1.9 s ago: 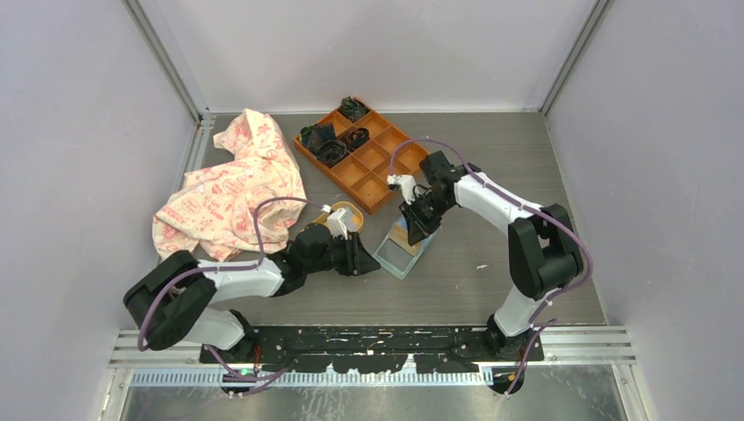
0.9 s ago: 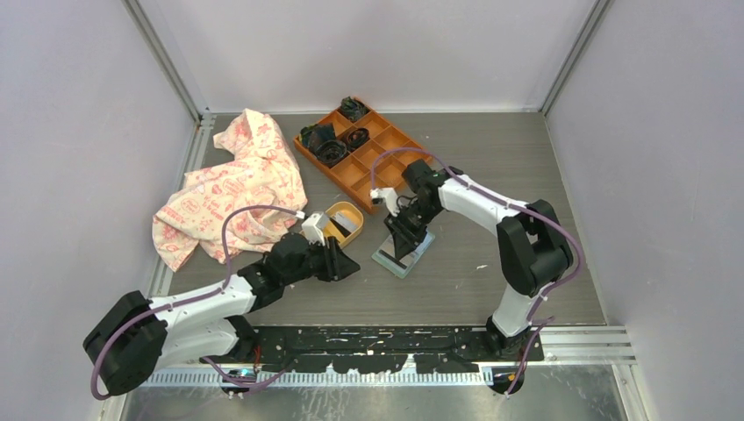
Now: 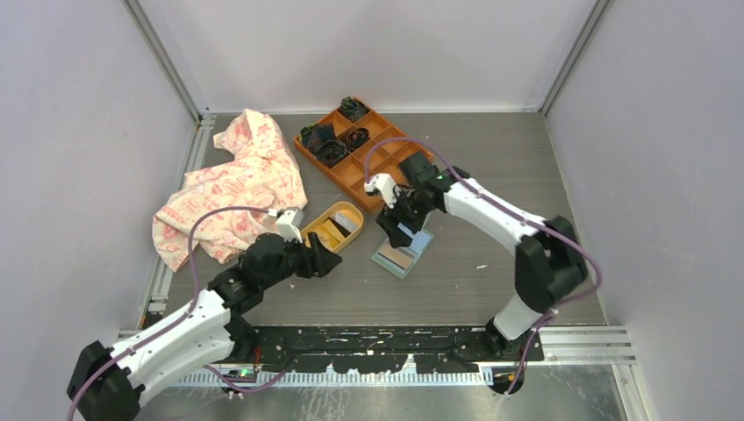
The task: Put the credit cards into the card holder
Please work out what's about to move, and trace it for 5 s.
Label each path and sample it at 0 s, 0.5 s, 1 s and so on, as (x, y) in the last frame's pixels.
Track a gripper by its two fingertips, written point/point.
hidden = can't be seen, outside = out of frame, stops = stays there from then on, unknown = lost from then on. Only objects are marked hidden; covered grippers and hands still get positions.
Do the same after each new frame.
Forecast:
yellow oval tray: (332, 229) (332, 231) (332, 234) (335, 235) (337, 234) (340, 234) (342, 234) (345, 235) stops
gold credit card: (331, 234) (331, 235) (331, 237) (333, 238) (334, 238) (336, 239) (337, 240) (337, 240) (338, 241) stops
silver credit card: (345, 221) (346, 222) (346, 224) (349, 225) (352, 226) (355, 227) (357, 228) (358, 230) (361, 231) stops
robot's left gripper: (325, 255)/(340, 256) (297, 253)/(315, 250) (300, 256)/(315, 252) (305, 256)/(315, 253) (308, 253)/(315, 251) (311, 253)/(317, 251) (314, 251)/(319, 249) stops
robot's right gripper: (392, 245)/(402, 225) (335, 224)/(347, 207) (326, 228)/(339, 219) (327, 230)/(338, 223) (320, 235)/(329, 232) (329, 230)/(340, 225) (327, 236)/(338, 231) (323, 231)/(331, 232) (320, 234)/(324, 235) (330, 242)/(336, 241) (332, 248)/(332, 248)

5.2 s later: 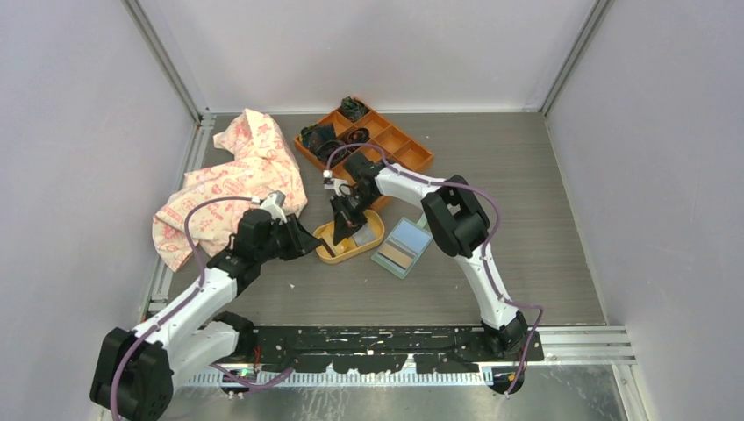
gold credit card: (343, 244) (340, 240) (338, 239) (335, 232) (332, 226) (331, 233) (327, 236) (324, 236) (328, 236) stops
robot's right gripper: (336, 243)/(336, 243) (337, 241)/(340, 241) (339, 239)/(341, 240) (325, 253)/(326, 253) (337, 238)/(338, 238) (339, 240)/(342, 240) (330, 233)/(334, 234) (318, 235)/(321, 236) (330, 233)/(330, 233) (332, 230)/(334, 231) (332, 229)/(335, 229)

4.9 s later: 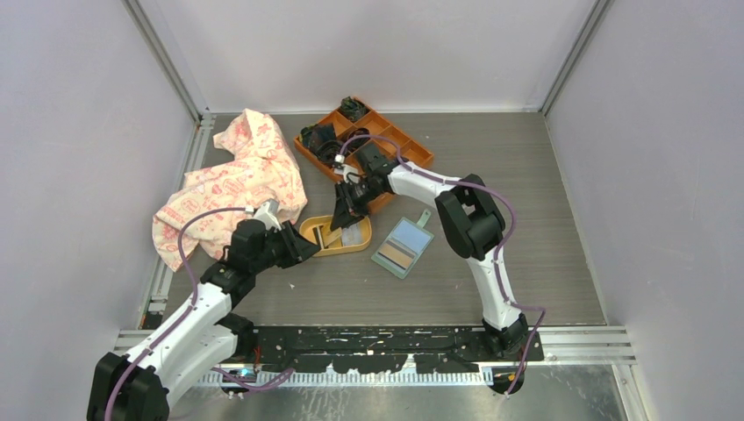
gold credit card: (331, 236) (331, 238) (332, 238) (329, 224) (331, 228) (325, 231) (327, 227) (329, 222) (336, 219) (334, 224) (332, 232)
robot's right gripper: (332, 229)/(335, 229) (320, 239)/(325, 239) (321, 237)/(321, 237) (332, 226)/(334, 226) (337, 231)/(339, 231) (330, 233)/(333, 233) (316, 235)/(323, 235) (327, 226)/(327, 226) (336, 225)/(338, 225) (335, 227)/(338, 227) (331, 222)/(331, 222)

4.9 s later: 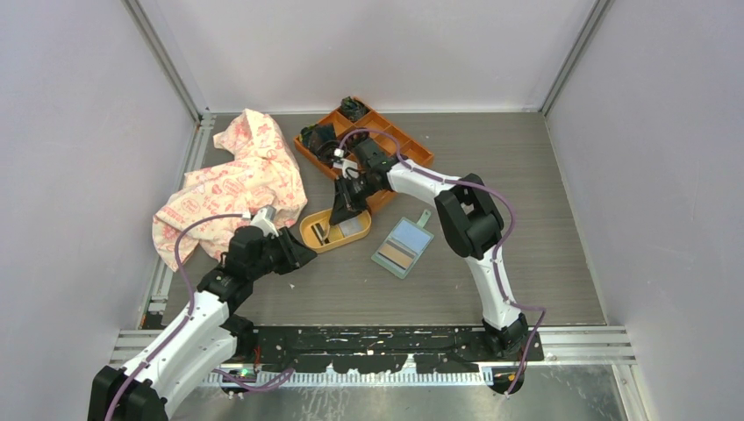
black credit card: (320, 234) (324, 227) (325, 225) (323, 228) (320, 229) (321, 227) (323, 225) (321, 219) (322, 215) (329, 212) (330, 219)
robot's left gripper: (308, 255)/(315, 253) (308, 256)/(315, 253) (306, 258)/(315, 255) (302, 257)/(314, 254) (305, 252)/(316, 249) (305, 250)/(316, 247) (304, 241)/(316, 238) (301, 238)/(312, 236) (306, 236)/(312, 235) (307, 235)/(312, 234) (313, 237)/(316, 236)
robot's right gripper: (331, 223)/(332, 223) (334, 220)/(336, 221) (334, 224)/(347, 217) (327, 232)/(341, 222) (317, 232)/(324, 233) (326, 226)/(343, 218) (327, 233)/(350, 216) (319, 231)/(343, 220) (316, 225)/(336, 223) (324, 216)/(333, 220) (321, 218)/(325, 220)

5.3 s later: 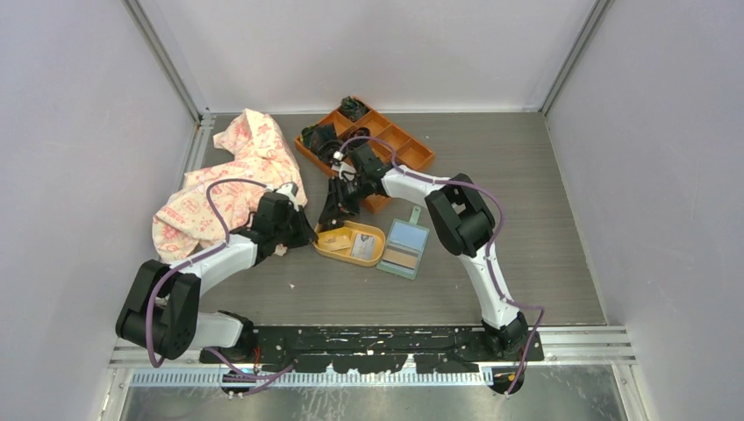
black credit card: (330, 223) (337, 224) (344, 216) (358, 207) (355, 204) (354, 204) (361, 219) (376, 249) (382, 257) (389, 256) (409, 238)
robot's left gripper: (314, 237)/(317, 237) (314, 237)/(317, 236) (309, 227)/(317, 226) (312, 234)/(326, 233) (344, 230)/(352, 236) (354, 212)/(357, 214) (356, 221)/(357, 222) (369, 261)/(369, 262) (372, 263)/(373, 264) (375, 260)/(375, 260) (360, 255)/(370, 265)
robot's right gripper: (321, 222)/(325, 224) (329, 229)/(330, 229) (339, 205)/(340, 205) (352, 195)/(353, 195) (351, 187)/(351, 187) (350, 186)/(350, 187) (361, 209)/(366, 193) (394, 248)/(388, 223) (387, 251)/(384, 239) (381, 252)/(380, 250) (405, 228)/(405, 228)

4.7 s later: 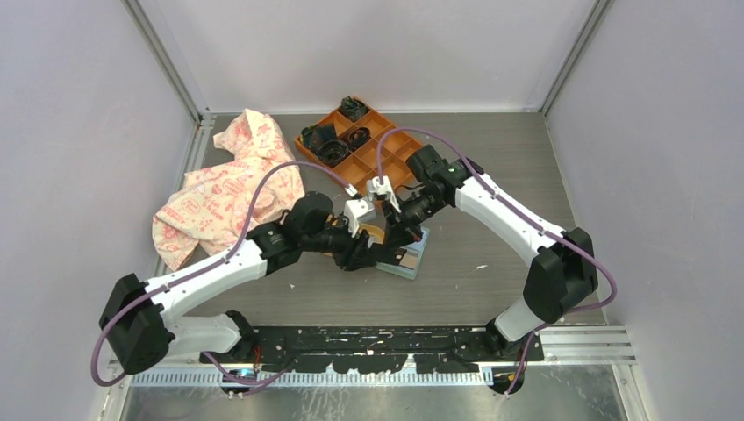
green and blue card holder: (403, 249) (403, 249) (403, 249) (410, 255) (417, 265) (420, 270) (420, 270) (423, 267) (432, 260) stops
black credit card: (393, 255) (424, 224) (456, 194) (453, 195) (454, 199) (448, 216) (440, 232) (439, 234) (442, 232) (445, 239) (446, 243)
tan card with dark stripe: (401, 258) (401, 258) (401, 258) (403, 262) (405, 267) (406, 270) (406, 270) (409, 268) (419, 261) stops
robot's left gripper: (369, 251)/(375, 262) (365, 255)/(377, 261) (390, 226)/(406, 231) (394, 234)/(411, 238) (425, 247)/(439, 252) (402, 229)/(415, 236) (386, 282)/(401, 285) (393, 289)/(401, 291) (408, 271)/(416, 272) (403, 267)/(413, 269) (418, 256)/(427, 258)
robot's right gripper: (383, 248)/(383, 248) (423, 217)/(423, 217) (458, 187)/(458, 187) (453, 189)/(453, 189) (457, 188)/(457, 188) (449, 213)/(449, 213) (442, 229)/(442, 229) (442, 230)/(442, 230) (444, 228)/(444, 228) (446, 236)/(446, 236) (447, 239)/(447, 239)

